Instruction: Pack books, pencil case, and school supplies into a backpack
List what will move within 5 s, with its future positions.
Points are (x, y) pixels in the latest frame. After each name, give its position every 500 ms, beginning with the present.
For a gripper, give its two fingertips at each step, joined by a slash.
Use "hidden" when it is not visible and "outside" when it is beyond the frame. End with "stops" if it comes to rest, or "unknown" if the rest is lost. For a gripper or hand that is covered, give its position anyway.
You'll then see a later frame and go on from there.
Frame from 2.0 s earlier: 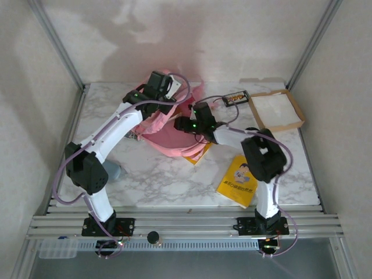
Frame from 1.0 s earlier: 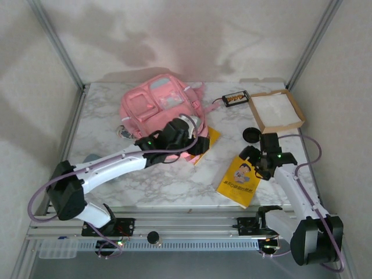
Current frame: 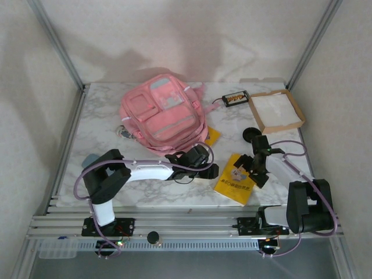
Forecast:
yellow book with sitting boy: (238, 180) (226, 171) (226, 171) (224, 169) (224, 167) (223, 158) (211, 133) (208, 128) (209, 125) (210, 123) (224, 121)
robot's left gripper: (209, 172)/(220, 175) (213, 173)/(224, 175) (214, 173)/(223, 175) (213, 173)/(223, 174) (213, 173)/(223, 174) (201, 160)/(214, 159) (200, 147)/(210, 144) (205, 141)/(206, 140) (207, 136)/(208, 136) (208, 136)/(209, 135) (190, 120)/(202, 123)
robot's right gripper: (238, 166)/(254, 179) (236, 150)/(251, 163) (228, 164)/(242, 175) (230, 162)/(238, 168) (234, 165)/(235, 165) (232, 153)/(232, 153) (224, 132)/(224, 132) (222, 131)/(222, 131) (218, 132)/(223, 141) (220, 132)/(220, 133) (232, 129)/(232, 130)

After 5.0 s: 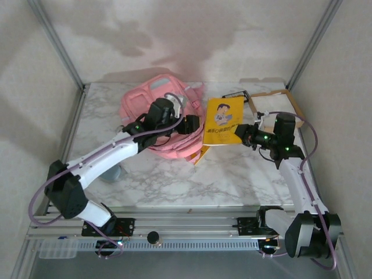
pink backpack: (163, 115) (163, 115) (165, 117) (168, 120) (170, 121) (171, 121) (170, 123) (169, 119) (162, 119) (154, 120) (152, 120)
yellow book with sitting boy: (224, 121) (229, 123) (223, 127) (200, 130) (173, 124) (170, 118) (171, 118) (166, 114) hidden hidden hidden
robot's left gripper: (191, 120)/(202, 123) (185, 138)/(193, 143) (189, 133)/(189, 134) (180, 103)/(180, 103) (178, 104)/(178, 104) (177, 104)/(177, 104) (177, 103)/(178, 104) (177, 102)/(177, 103) (170, 108)/(170, 108) (152, 123)/(162, 127) (183, 137)/(193, 139)
robot's right gripper: (232, 129)/(232, 130) (239, 132)/(240, 133) (239, 133)/(240, 134) (211, 137)/(212, 138) (180, 125)/(181, 126) (184, 117)/(190, 121) (179, 135)/(187, 137) (174, 112)/(177, 112) (193, 118)/(199, 119) (212, 124)/(221, 127) (206, 143)/(214, 148)

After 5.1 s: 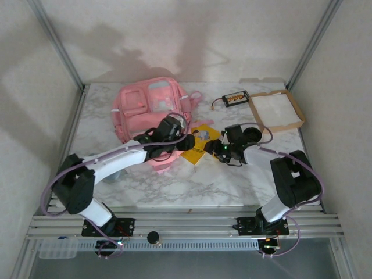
yellow book with crawling boy: (198, 143) (198, 143) (198, 143) (198, 142) (198, 142) (206, 143) (222, 147) (226, 148) (222, 148) (218, 147) (213, 147)
robot's left gripper: (188, 141)/(197, 142) (193, 150)/(196, 150) (194, 152)/(194, 152) (194, 151)/(194, 151) (194, 151)/(194, 151) (193, 145)/(199, 146) (199, 143)/(210, 143) (210, 147)/(220, 148) (207, 155)/(215, 156) (205, 157)/(213, 158) (191, 147)/(205, 146)
robot's right gripper: (205, 148)/(212, 152) (203, 148)/(206, 152) (201, 149)/(204, 153) (202, 149)/(203, 150) (202, 149)/(203, 150) (211, 148)/(211, 148) (235, 154)/(235, 155) (232, 154)/(239, 160) (229, 150)/(232, 152) (229, 150)/(230, 150) (224, 143)/(225, 143)

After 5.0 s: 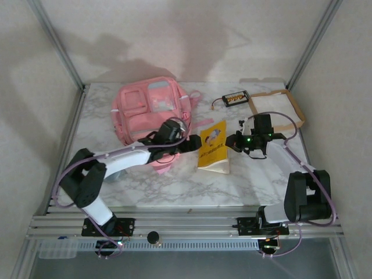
pink backpack: (152, 120) (152, 120) (152, 120) (152, 120) (152, 120) (152, 120) (153, 120) (155, 119) (157, 119) (161, 120) (166, 121)
yellow book with crawling boy: (213, 147) (208, 140) (203, 132) (204, 127) (209, 123) (216, 123) (218, 126) (212, 129) (205, 132) (192, 128) (173, 119)
robot's left gripper: (191, 147)/(204, 145) (193, 144)/(203, 139) (199, 139)/(200, 138) (202, 137)/(203, 136) (203, 132)/(204, 132) (174, 122)/(187, 127) (161, 135)/(172, 146) (170, 132)/(171, 133) (174, 112)/(174, 113) (176, 105)/(177, 105) (177, 101)/(177, 101)
robot's right gripper: (224, 142)/(225, 142) (219, 131)/(219, 131) (218, 131)/(218, 131) (210, 131)/(215, 139) (212, 131)/(213, 132) (224, 130)/(225, 132) (226, 132)/(227, 133) (227, 133)/(228, 134) (223, 137)/(224, 139) (190, 137)/(191, 138) (175, 117)/(181, 123)

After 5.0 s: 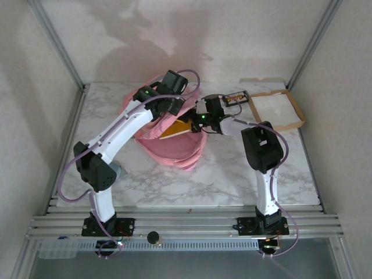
pink backpack: (166, 121) (171, 124) (171, 124) (172, 124) (175, 122) (181, 117) stops
robot's left gripper: (177, 101)/(177, 101) (181, 98)/(182, 98) (186, 101)/(186, 101) (188, 102)/(188, 102) (191, 101)/(192, 101) (211, 110)/(214, 110) (149, 109)/(163, 105) (134, 138)/(147, 132) (133, 136)/(145, 129) (136, 137)/(147, 130) (130, 137)/(142, 128)
robot's right gripper: (175, 117)/(181, 124) (184, 132)/(194, 136) (185, 138)/(197, 142) (182, 128)/(191, 131) (192, 121)/(202, 123) (227, 121)/(236, 124) (180, 148)/(192, 149) (158, 153)/(167, 154) (159, 149)/(165, 151) (177, 149)/(182, 149) (156, 150)/(164, 152)

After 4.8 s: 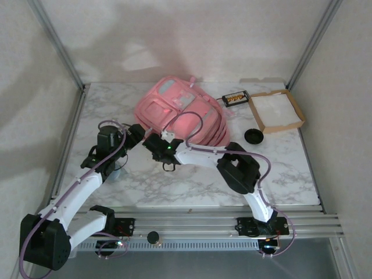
robot's left gripper: (134, 137)/(145, 129) (128, 137)/(140, 128) (127, 139)/(140, 130) (137, 144)/(147, 135) (158, 148)/(164, 142) (163, 143)/(163, 142) (159, 139)/(159, 139) stops
robot's right gripper: (158, 150)/(165, 151) (161, 149)/(167, 150) (165, 148)/(168, 149) (167, 152)/(169, 153) (166, 153)/(167, 154) (177, 156)/(178, 157) (199, 156)/(200, 157) (171, 155)/(181, 156) (179, 155)/(186, 156) (190, 153)/(194, 154) (190, 152)/(194, 153)

